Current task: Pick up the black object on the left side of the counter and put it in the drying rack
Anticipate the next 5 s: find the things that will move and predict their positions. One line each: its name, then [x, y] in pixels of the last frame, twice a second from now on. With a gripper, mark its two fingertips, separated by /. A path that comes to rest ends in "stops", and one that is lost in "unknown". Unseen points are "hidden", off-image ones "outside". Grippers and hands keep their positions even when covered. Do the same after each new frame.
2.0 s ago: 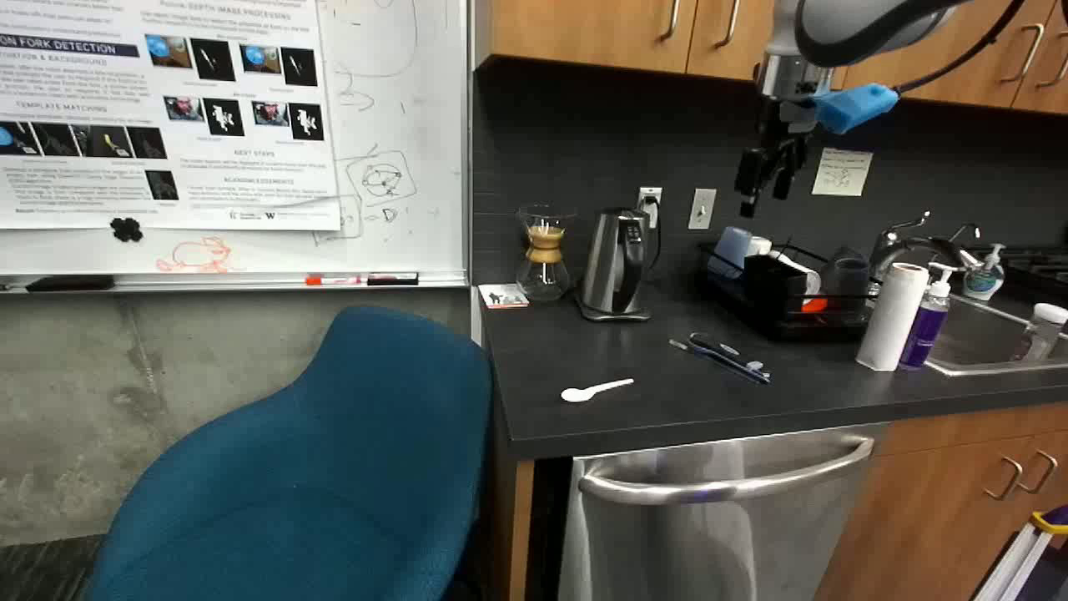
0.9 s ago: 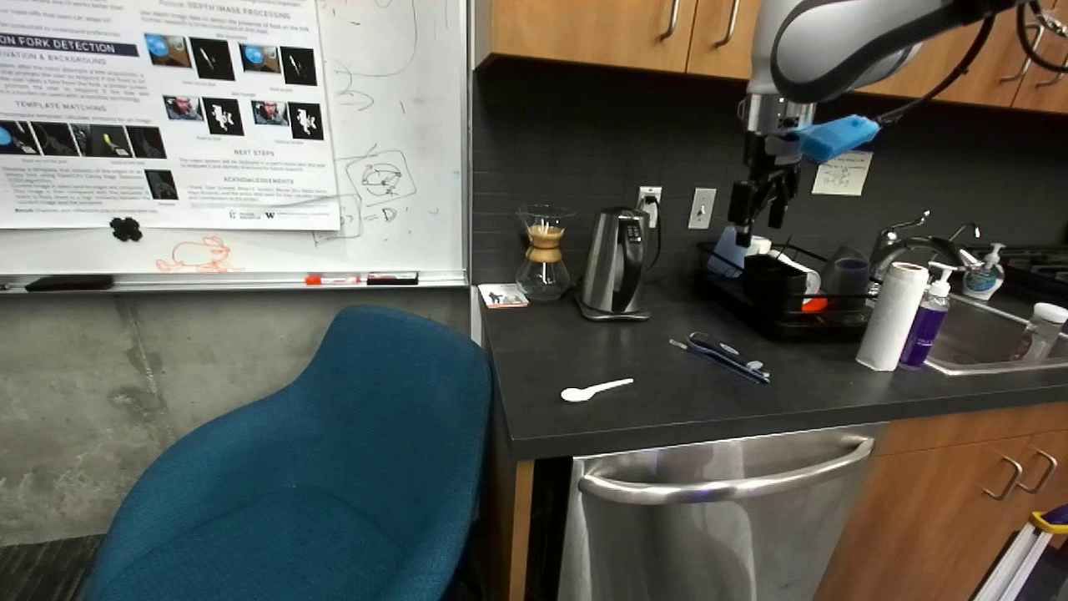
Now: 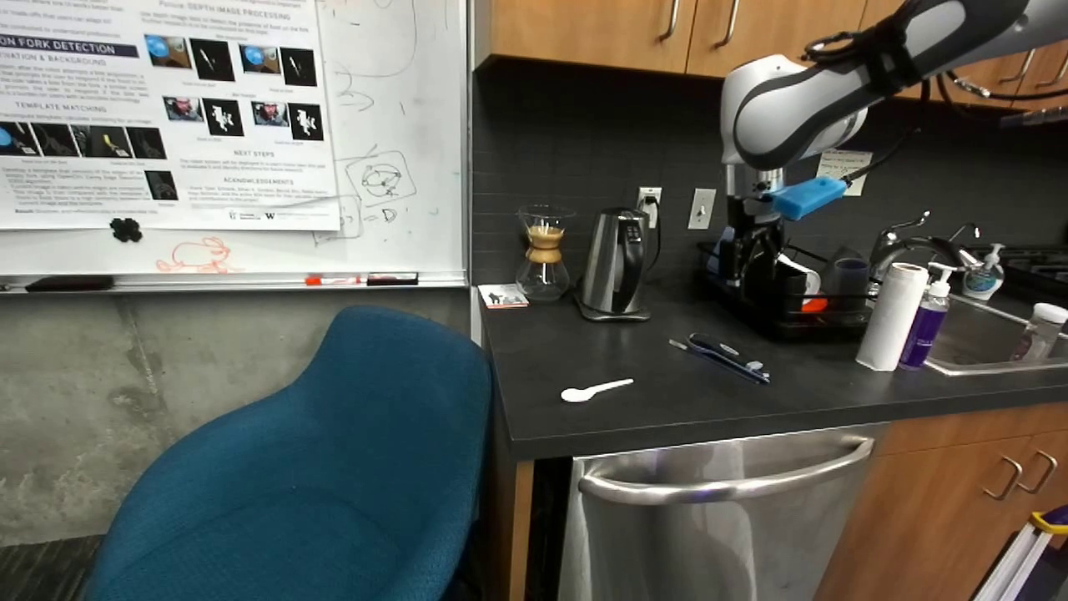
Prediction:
gripper: [766, 280]/[738, 297] [756, 291]/[728, 307] [743, 292]/[714, 306] [742, 291]/[713, 306] [744, 294]/[715, 308] [744, 311]/[716, 326] [735, 320]/[709, 332] [727, 327]/[701, 339] [720, 329]/[695, 342] stops

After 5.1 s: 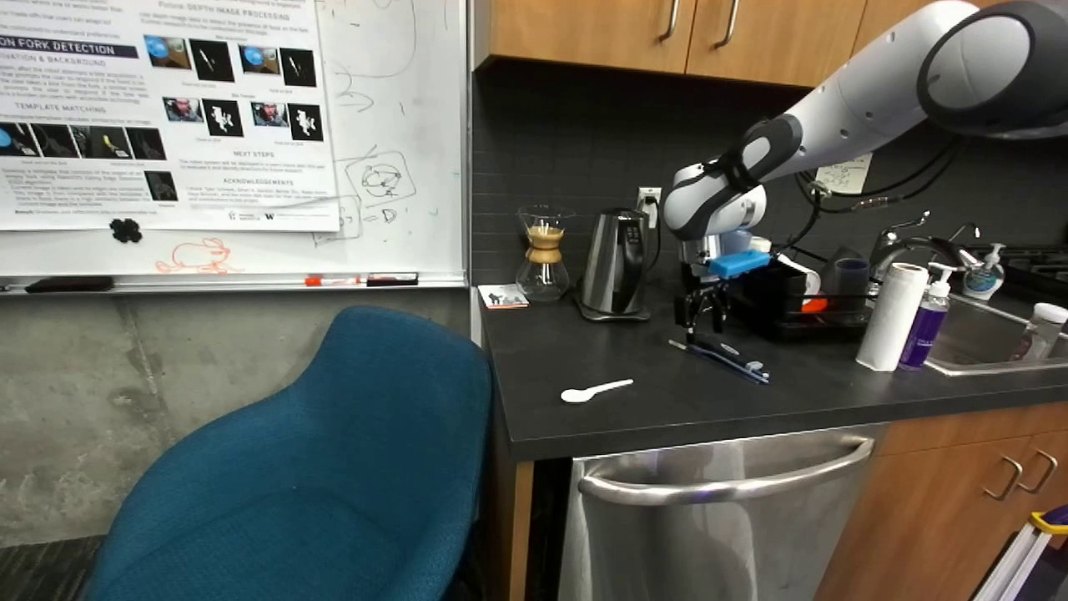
black and silver tongs: [726, 351] [724, 354] [721, 344] [725, 323] [732, 308] [736, 286] [741, 264] [748, 248] [750, 235] [748, 225] [751, 220]
blue plastic fork: [728, 362] [717, 364] [703, 361] stops
gripper: [718, 333]/[693, 343] [712, 340]/[699, 346] [710, 328]/[698, 333] [713, 310]/[702, 315] [714, 286]/[704, 292] [724, 260]/[714, 267] [731, 237]/[722, 244] [741, 219]/[732, 227] [744, 205]/[734, 213] [743, 193]/[732, 201] [748, 189]/[738, 197]

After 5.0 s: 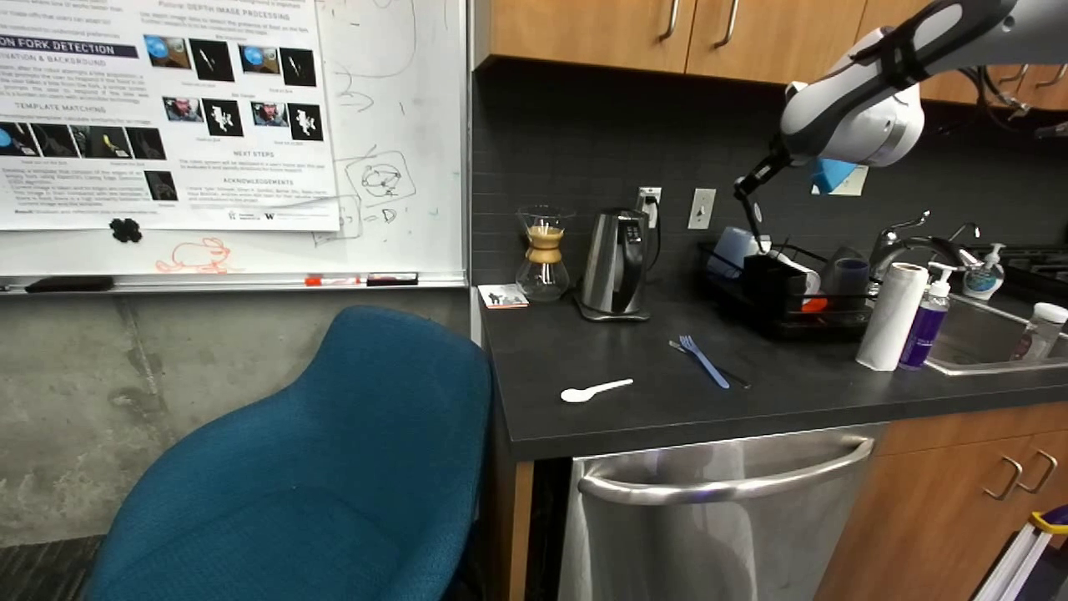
black and silver tongs: [751, 220] [753, 224] [754, 227] [757, 233] [760, 239] [762, 242] [764, 244] [754, 260] stops
gripper: [748, 189]/[738, 197] [756, 183]/[745, 193] [755, 193]/[743, 201] [760, 202]/[748, 210] [758, 208]/[745, 216] [762, 210]/[749, 217] [764, 213]/[752, 221] [770, 210]/[749, 222] [772, 208]/[745, 223] stops

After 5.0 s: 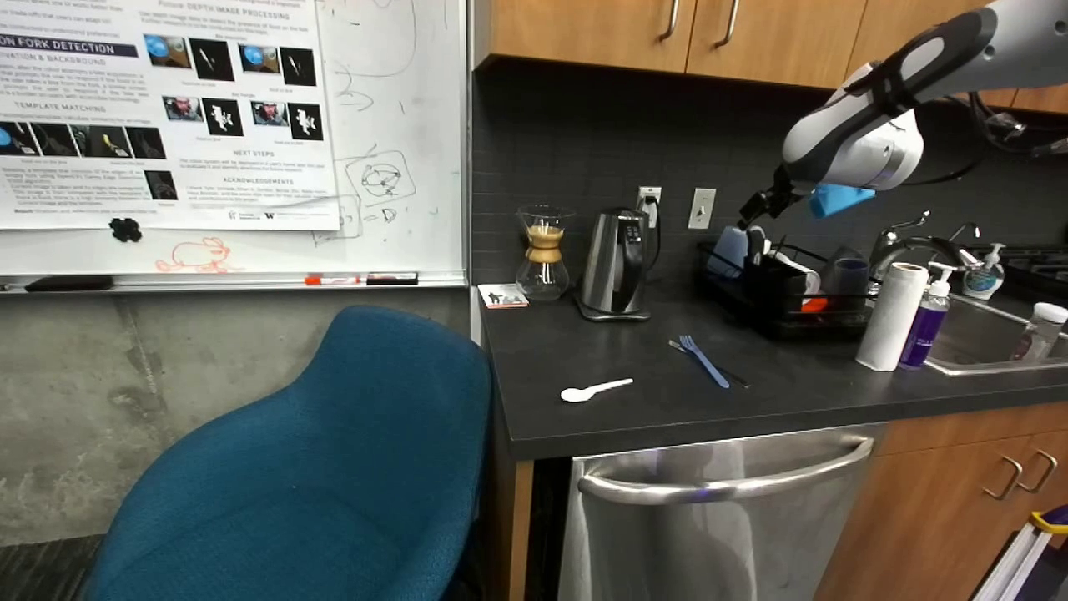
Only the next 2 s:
gripper: [771, 216]/[741, 228] [781, 220]/[749, 230] [789, 226]/[754, 234] [797, 239]/[757, 244] [810, 256]/[767, 259]

